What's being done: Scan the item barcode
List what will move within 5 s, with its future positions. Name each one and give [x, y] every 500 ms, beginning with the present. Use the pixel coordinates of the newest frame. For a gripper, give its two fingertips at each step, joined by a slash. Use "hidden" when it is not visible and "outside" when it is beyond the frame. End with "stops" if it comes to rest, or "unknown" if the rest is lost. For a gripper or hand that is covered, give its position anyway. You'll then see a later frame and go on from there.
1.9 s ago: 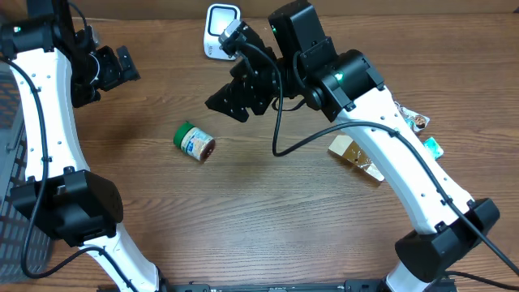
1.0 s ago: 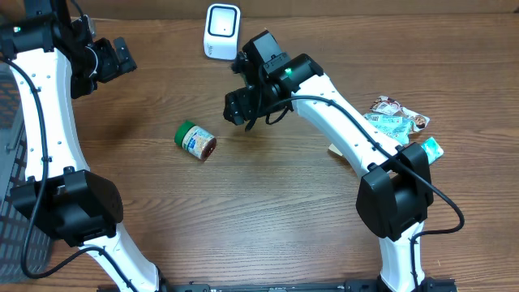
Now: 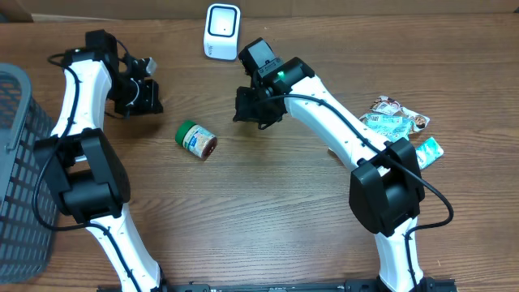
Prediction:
green-lidded jar: [196, 140] [196, 140] [195, 140] [193, 140] [192, 144] [192, 147] [199, 150] [205, 154] [203, 154] [201, 154] [199, 154]
robot's left gripper: [162, 109]/[162, 109] [182, 118]/[182, 118] [188, 122]/[188, 122] [188, 124]/[188, 124] [188, 125]/[188, 125] [180, 112]/[180, 112] [170, 122]/[170, 122] [188, 149]/[188, 149] [179, 150]/[189, 148] [183, 149]/[183, 149] [187, 148]/[187, 148]
robot's right gripper: [239, 117]/[247, 118] [214, 130]/[216, 130] [211, 134]/[212, 134] [207, 143]/[209, 143] [206, 146]/[208, 146] [214, 155]/[215, 155] [230, 136]/[238, 137] [223, 145]/[237, 146] [236, 149]/[248, 150] [227, 156]/[234, 156] [222, 148]/[228, 148]

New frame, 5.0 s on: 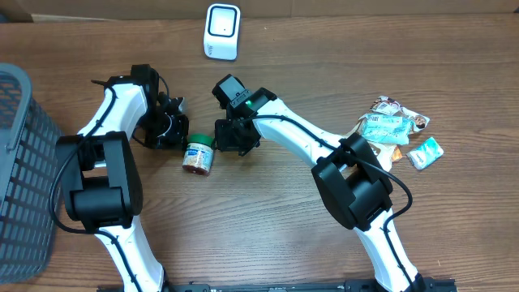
green-lidded jar: [199, 154] [202, 155] [188, 170] [192, 171] [195, 171] [194, 170] [199, 174] [216, 169] [238, 157] [243, 161] [247, 163]
robot's left gripper: [187, 148]/[187, 148] [191, 144]/[192, 144] [204, 139]/[204, 139] [156, 133]/[160, 131] [103, 137]/[135, 117] [98, 134]/[131, 114] stops
robot's right gripper: [222, 148]/[228, 148] [217, 152]/[218, 152] [210, 149]/[211, 149] [208, 143]/[222, 138] [209, 150]/[232, 147] [188, 159]/[214, 161] [186, 170]/[211, 169] [205, 167]/[224, 158] [225, 148]/[249, 139] [242, 140]/[264, 138] [244, 152]/[267, 133]

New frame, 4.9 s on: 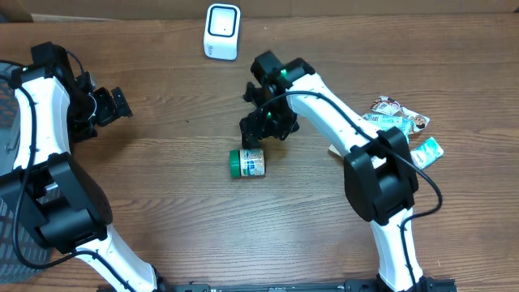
green-lidded jar: [247, 163] [247, 163] [247, 163] [240, 166] [226, 169] [224, 171] [226, 175] [233, 175] [239, 173] [215, 136] [237, 92]
robot's right gripper: [246, 147]/[272, 135] [246, 175]/[254, 144] [244, 175]/[248, 150] [233, 167]/[244, 153] [224, 167]/[241, 159] [213, 166]/[236, 159] [213, 172]/[233, 162] [218, 183]/[243, 167] [228, 184]/[245, 172] [200, 149]/[214, 144] [235, 83]/[237, 98]

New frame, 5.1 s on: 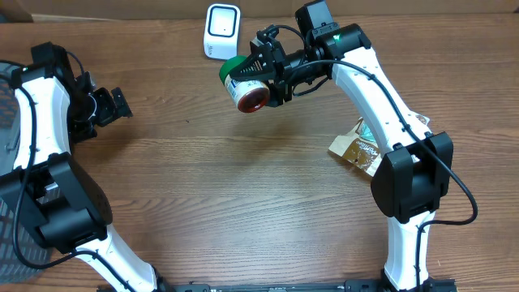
green-lidded jar: [244, 84] [240, 61] [237, 39] [231, 23] [230, 24] [226, 28] [221, 32] [216, 34] [220, 25] [225, 19] [224, 29]
robot's right gripper: [235, 81]/[238, 98] [234, 84]/[248, 92] [225, 42]/[249, 36] [216, 24]/[235, 10] [230, 28]/[247, 13] [226, 35]/[236, 16] [218, 39]/[226, 18] [208, 43]/[216, 22] [214, 6]/outside [220, 25]/[238, 14] [219, 32]/[235, 18]

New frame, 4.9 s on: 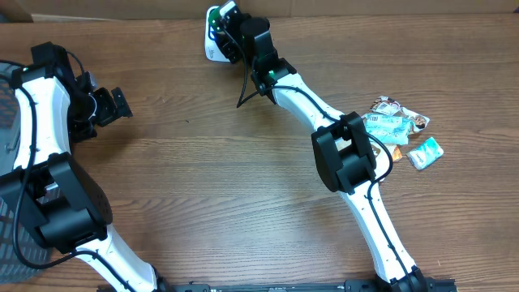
green-lidded jar: [225, 28] [222, 30] [224, 24] [254, 51] [325, 99] [408, 136] [414, 141] [411, 142] stops
teal snack packet: [387, 128] [387, 128] [387, 128] [387, 128] [387, 128] [384, 127] [379, 126] [353, 119] [332, 113] stops
brown and beige pouch: [379, 139] [379, 139] [379, 139] [379, 139] [379, 139] [379, 139] [379, 139] [372, 136] [367, 134] stops
small teal tissue pack: [425, 153] [425, 153] [425, 153] hidden [425, 153] [425, 153] [425, 153] [442, 154] [455, 155] hidden hidden
robot's right gripper: [219, 32]/[236, 18] [215, 35]/[231, 20] [217, 31]/[233, 15] [230, 57]/[248, 35] [319, 103]/[340, 89] [392, 131]/[414, 136] [402, 133]/[423, 143] [395, 97]/[426, 113] [374, 100]/[422, 84] [388, 104]/[443, 91] [370, 150]/[419, 135]

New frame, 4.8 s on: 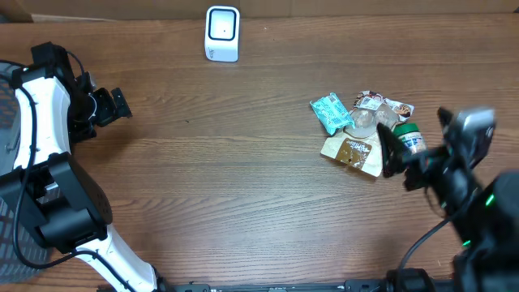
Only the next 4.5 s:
robot's left gripper: [97, 134]/[131, 115] [97, 134]/[131, 115] [97, 134]/[131, 115] [97, 134]/[131, 115] [106, 103]/[147, 89] [113, 123]/[160, 118] [122, 170]/[166, 165] [119, 176]/[161, 168] stops
robot's right gripper: [381, 126]/[434, 110] [358, 166]/[401, 152] [353, 172]/[393, 160] stops

